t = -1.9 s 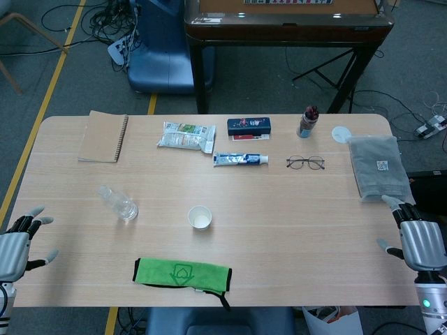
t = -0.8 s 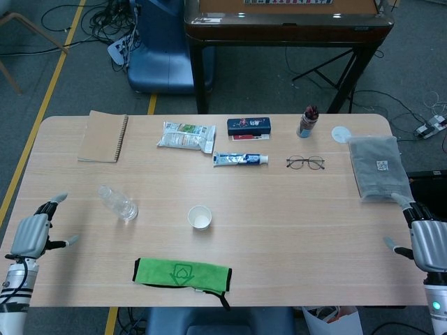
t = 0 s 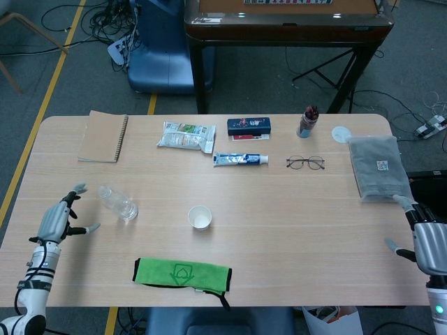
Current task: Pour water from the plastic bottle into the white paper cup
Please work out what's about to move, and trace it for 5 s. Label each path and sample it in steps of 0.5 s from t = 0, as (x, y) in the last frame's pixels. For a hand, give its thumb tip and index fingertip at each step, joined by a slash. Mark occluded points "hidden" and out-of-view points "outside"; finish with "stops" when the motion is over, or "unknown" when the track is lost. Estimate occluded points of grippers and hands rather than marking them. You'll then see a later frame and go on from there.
clear plastic bottle: (119, 203) (119, 203) (119, 203) (120, 203) (122, 203) (122, 203) (124, 203) (124, 206) (124, 204) (131, 209) (144, 211)
left hand: (99, 224)/(87, 189) (108, 221)/(96, 188) (121, 219)/(110, 186) (128, 216)/(118, 184) (131, 216)/(123, 185) (132, 214)/(127, 190) (134, 214)/(131, 196) (135, 213)/(133, 199) (136, 211)/(133, 198) (142, 217)/(140, 200) (149, 220)/(148, 203)

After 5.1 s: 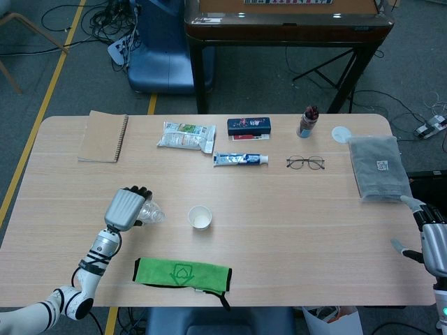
clear plastic bottle: (145, 211) (150, 209) (149, 204) (152, 204) (149, 202) (153, 200) (155, 198) (155, 198) (153, 196) (154, 198) (153, 201)
left hand: (149, 221)/(149, 204) (150, 219)/(155, 204) (147, 215)/(157, 201) (150, 216)/(160, 202) (147, 213)/(159, 200) (151, 212)/(163, 200) (153, 210)/(166, 198) (154, 209)/(167, 198) (152, 208)/(165, 198) (152, 209)/(165, 199) (153, 212)/(164, 200)
right hand: (391, 239)/(400, 197) (395, 239)/(404, 196) (399, 238)/(410, 195) (405, 238)/(417, 195) (410, 237)/(424, 195) (413, 237)/(429, 194) stops

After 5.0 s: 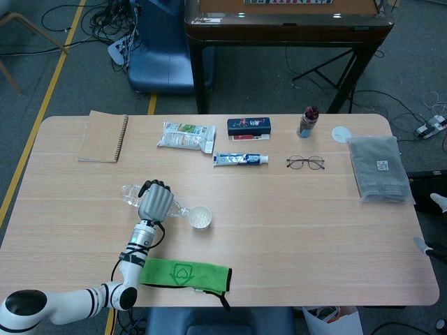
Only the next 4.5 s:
clear plastic bottle: (153, 201) (152, 203) (147, 196) (132, 191) (117, 196) (115, 203) stops
left hand: (153, 212)/(164, 200) (153, 213)/(159, 198) (153, 206)/(147, 188) (146, 197)/(132, 181) (131, 200)/(117, 186) (129, 207)/(116, 193) (128, 212)/(119, 189) (124, 219)/(108, 182) (96, 230)/(84, 188) (83, 251)/(84, 205)
right hand: (414, 238)/(430, 195) (412, 239)/(427, 195) (411, 239)/(425, 196) (408, 239)/(421, 196) (407, 239)/(418, 196) (405, 239)/(417, 196) (405, 238)/(417, 196) (403, 239)/(414, 197) (400, 240)/(408, 198) (394, 241)/(400, 198)

